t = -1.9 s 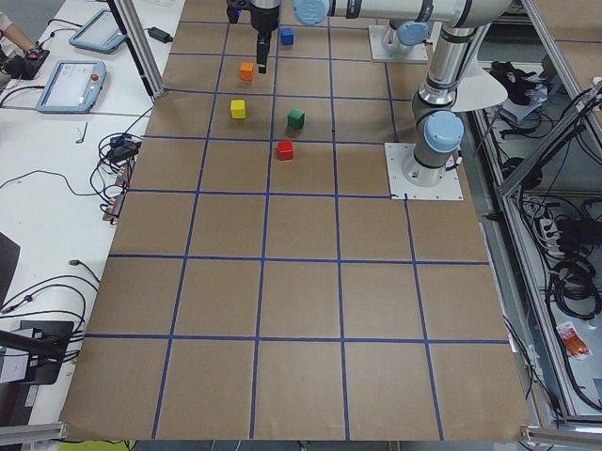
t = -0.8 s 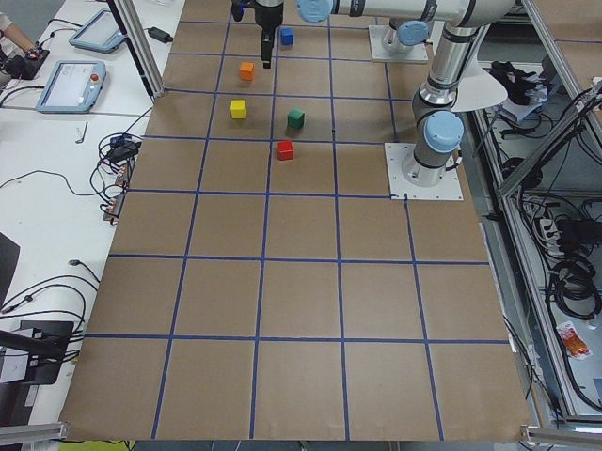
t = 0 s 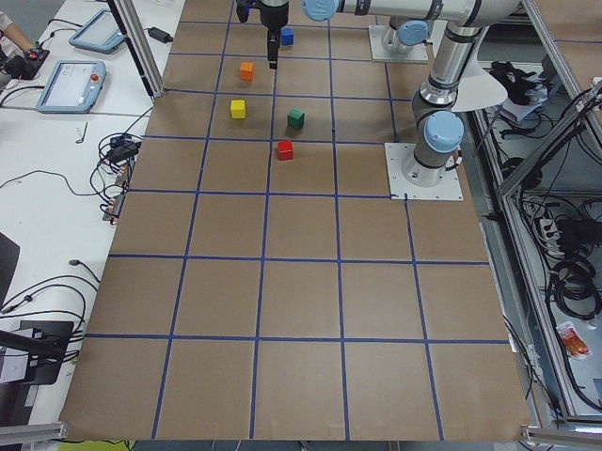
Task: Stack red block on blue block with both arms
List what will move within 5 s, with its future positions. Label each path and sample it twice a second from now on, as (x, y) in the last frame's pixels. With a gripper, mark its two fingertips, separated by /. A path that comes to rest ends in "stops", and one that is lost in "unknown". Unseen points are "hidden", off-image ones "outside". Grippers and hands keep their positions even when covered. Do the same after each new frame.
red block: (285, 150) (285, 150) (285, 150) (285, 150) (285, 151) (285, 152) (282, 147) (270, 126) (259, 104) (267, 82) (271, 85)
robot's left gripper: (274, 68)/(276, 49) (274, 67)/(277, 48) (279, 73)/(281, 54) (278, 108)/(278, 89) (285, 142)/(284, 123) (288, 156)/(287, 138) (285, 159)/(285, 149) (277, 148)/(277, 138) (259, 112)/(260, 102) (267, 88)/(268, 78) (273, 90)/(274, 81)

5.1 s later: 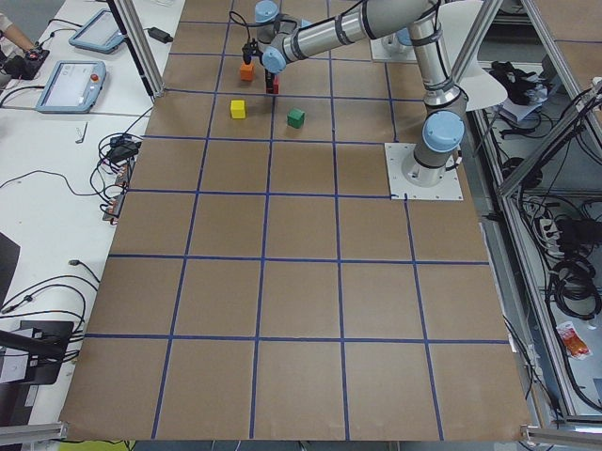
robot's left gripper: (273, 92)/(274, 83) (274, 95)/(275, 86) (269, 91)/(270, 77) (261, 81)/(262, 64) (260, 74)/(263, 56) (271, 69)/(273, 50) (272, 71)/(274, 52) stops
robot's right gripper: outside outside outside outside (273, 25)/(275, 13) (271, 52)/(272, 39) (269, 77)/(271, 64) (271, 88)/(272, 74) (274, 93)/(275, 79) (275, 95)/(276, 83) (274, 87)/(275, 79)

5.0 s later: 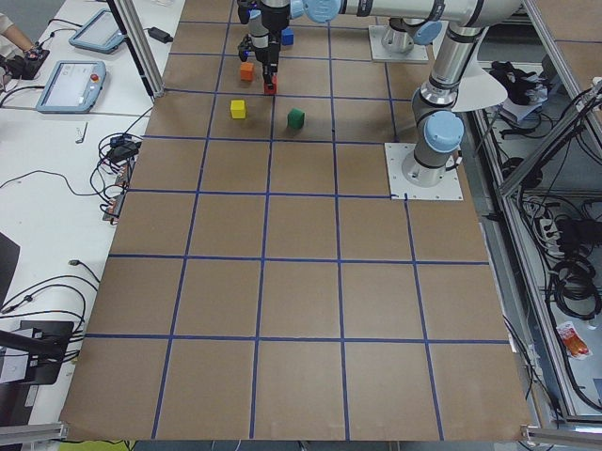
red block: (270, 86) hidden hidden hidden (286, 20) (286, 23) stops
robot's right gripper: (274, 89)/(275, 81) (272, 54)/(275, 47) (283, 23)/(284, 17) (292, 14)/(291, 7) (292, 21)/(291, 14) (292, 25)/(290, 19) (290, 29)/(289, 23) (291, 29)/(289, 23) (292, 29)/(290, 23) (292, 30)/(290, 22) (294, 22)/(291, 11)

